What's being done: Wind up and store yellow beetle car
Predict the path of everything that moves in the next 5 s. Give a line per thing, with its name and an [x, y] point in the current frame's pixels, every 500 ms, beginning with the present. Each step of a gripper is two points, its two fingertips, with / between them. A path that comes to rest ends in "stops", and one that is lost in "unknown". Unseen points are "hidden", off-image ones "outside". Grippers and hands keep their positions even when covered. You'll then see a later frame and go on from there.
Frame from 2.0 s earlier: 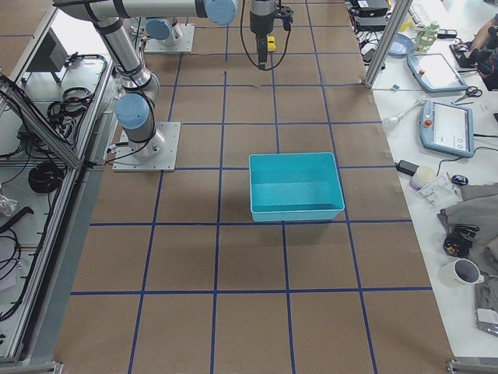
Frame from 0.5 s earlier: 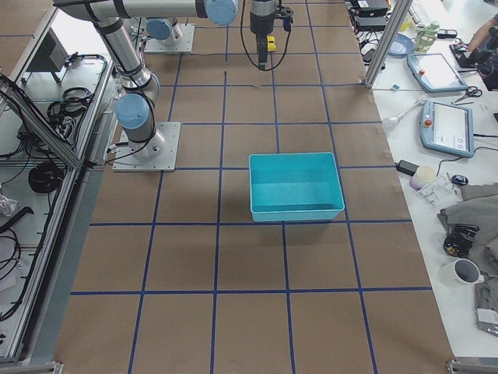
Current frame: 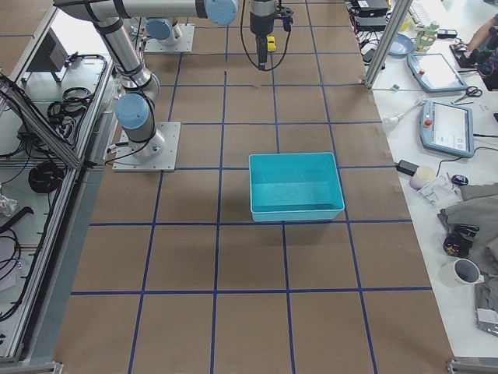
robot's left gripper: outside outside outside outside outside/[250, 5] [271, 14]/[255, 16] [281, 31]/[264, 31] [281, 34]/[265, 34] [278, 40]/[263, 40] stops

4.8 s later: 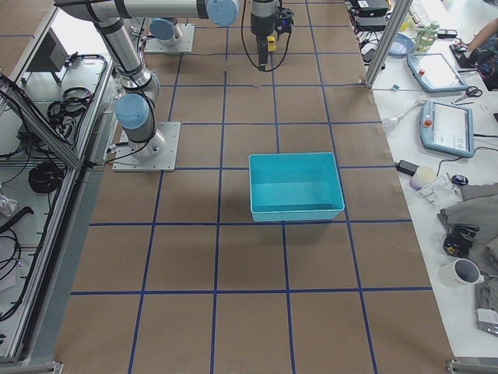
yellow beetle toy car: [271, 44] [271, 44] [271, 42] [271, 41] [271, 39] [271, 37] [270, 34] [270, 32] [272, 47] [276, 76] [281, 110]
robot's left gripper: [277, 43]/[263, 44] [277, 43]/[263, 43] [277, 44]/[263, 45] [274, 45]/[267, 46] [274, 41]/[267, 41] [274, 36]/[266, 36] [273, 31]/[266, 32] [274, 29]/[266, 29] [278, 25]/[264, 26] [279, 24]/[265, 26] [282, 17]/[268, 20]

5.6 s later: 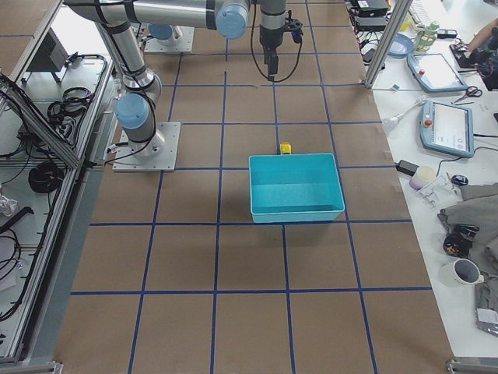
yellow beetle toy car: [286, 150] [286, 150] [286, 150] [286, 150] [286, 150] [286, 150] [286, 150] [289, 143] [295, 130] [299, 133] [301, 156]
robot's left gripper: [281, 3]/[266, 8] outside/[263, 4] outside outside outside outside outside outside outside outside outside
robot's right gripper: [268, 66]/[271, 81] [279, 87]/[294, 100] [282, 110]/[302, 117] [276, 131]/[297, 135] [275, 141]/[296, 145] [276, 148]/[297, 151] [278, 152]/[292, 154] [282, 151]/[292, 153] [285, 131]/[296, 133] [294, 126]/[306, 129] [293, 156]/[305, 158]

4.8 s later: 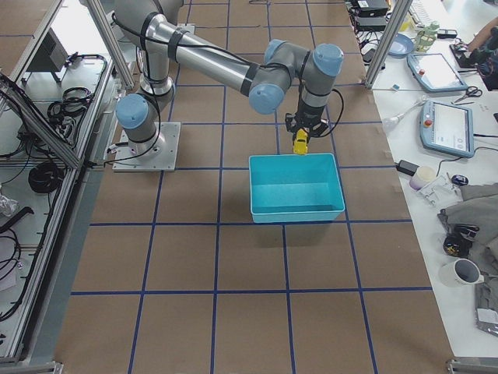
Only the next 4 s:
yellow beetle toy car: [300, 142] [302, 173] [300, 184] [298, 191] stops
robot's right gripper: [294, 140]/[306, 142] [295, 171]/[307, 173] [296, 186]/[307, 187] [292, 184]/[309, 187] [288, 158]/[309, 166] [279, 117]/[294, 135] [276, 87]/[285, 106] [273, 65]/[279, 83] [268, 51]/[273, 68]

